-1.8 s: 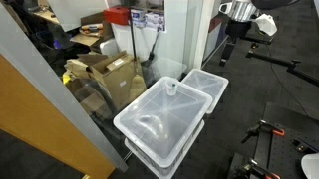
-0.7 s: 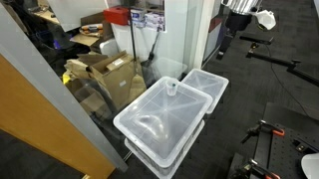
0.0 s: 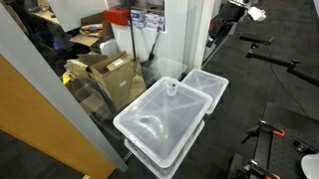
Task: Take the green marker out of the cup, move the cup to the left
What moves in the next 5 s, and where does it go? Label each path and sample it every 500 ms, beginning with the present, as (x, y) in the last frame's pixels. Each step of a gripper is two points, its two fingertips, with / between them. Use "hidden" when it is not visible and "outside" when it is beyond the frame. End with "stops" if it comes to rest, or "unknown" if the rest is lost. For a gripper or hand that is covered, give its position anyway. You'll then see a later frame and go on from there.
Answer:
gripper: (216, 44)/(208, 46) (208, 43)/(201, 44) (203, 49)/(196, 49) (198, 55)/(191, 55) (193, 63)/(186, 63) (190, 65)/(181, 64) (188, 66)/(178, 64) (188, 68)/(178, 65) (188, 71)/(179, 69) (186, 72)/(177, 71) (182, 75)/(173, 74)

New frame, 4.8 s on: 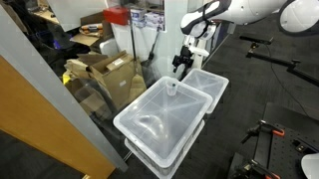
gripper: (184, 73)/(175, 73) (180, 77)/(171, 76) (177, 81)/(168, 80) (176, 83)/(168, 82) (175, 83)/(171, 83) (176, 83)/(171, 82) (176, 84)/(172, 83) (176, 84)/(172, 84) stops

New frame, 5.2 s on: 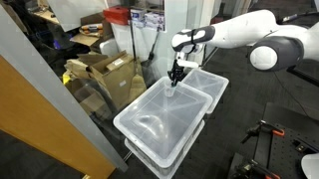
green marker: (170, 88) (170, 87) (169, 82) (169, 82) (170, 84) (172, 85) (173, 85) (172, 87) (169, 89) (165, 96) (160, 100)
gripper: (175, 86)/(173, 86) (174, 84)/(172, 84) (173, 80)/(170, 80) (173, 80)/(170, 80) (174, 82)/(171, 82) (176, 84)/(173, 84) (178, 84)/(175, 85) (176, 85)/(174, 87) (174, 88)/(172, 89) (170, 94)/(168, 96) (165, 98)/(163, 100)

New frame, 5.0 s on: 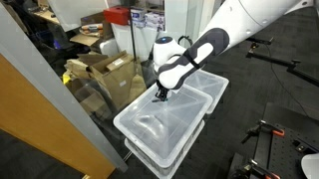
green marker: (160, 100) (156, 103) (157, 109) (159, 115) (161, 120) stops
gripper: (165, 98)/(163, 100) (160, 101)/(159, 103) (161, 102)/(158, 107) (165, 98)/(159, 108) (167, 96)/(160, 105) (167, 96)/(160, 105) (164, 93)/(157, 102) (164, 88)/(156, 97) (171, 80)/(162, 88) (176, 74)/(166, 81) (179, 73)/(168, 78)

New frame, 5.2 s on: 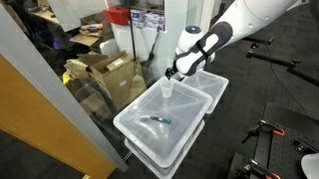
clear plastic cup: (166, 89) (166, 89) (166, 89) (166, 89) (166, 89) (166, 89) (166, 89) (164, 88) (162, 90) (161, 93) (163, 98)
gripper: (180, 74)/(169, 78) (181, 76)/(170, 79) (178, 77)/(167, 79) (177, 78)/(166, 81) (177, 81)/(167, 83) (176, 83)/(167, 85) (172, 83)/(169, 84) (170, 83)/(169, 84) (168, 85)/(167, 85) (167, 88)/(166, 89) (168, 93)/(168, 93)

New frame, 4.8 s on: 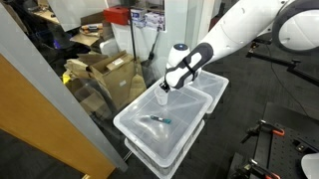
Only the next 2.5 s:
clear plastic cup: (161, 96) (165, 102) (165, 105) stops
gripper: (167, 91)/(167, 91) (170, 96)/(170, 96) (173, 97)/(170, 99) (177, 95)/(168, 99) (179, 92)/(168, 99) (180, 91)/(170, 98)

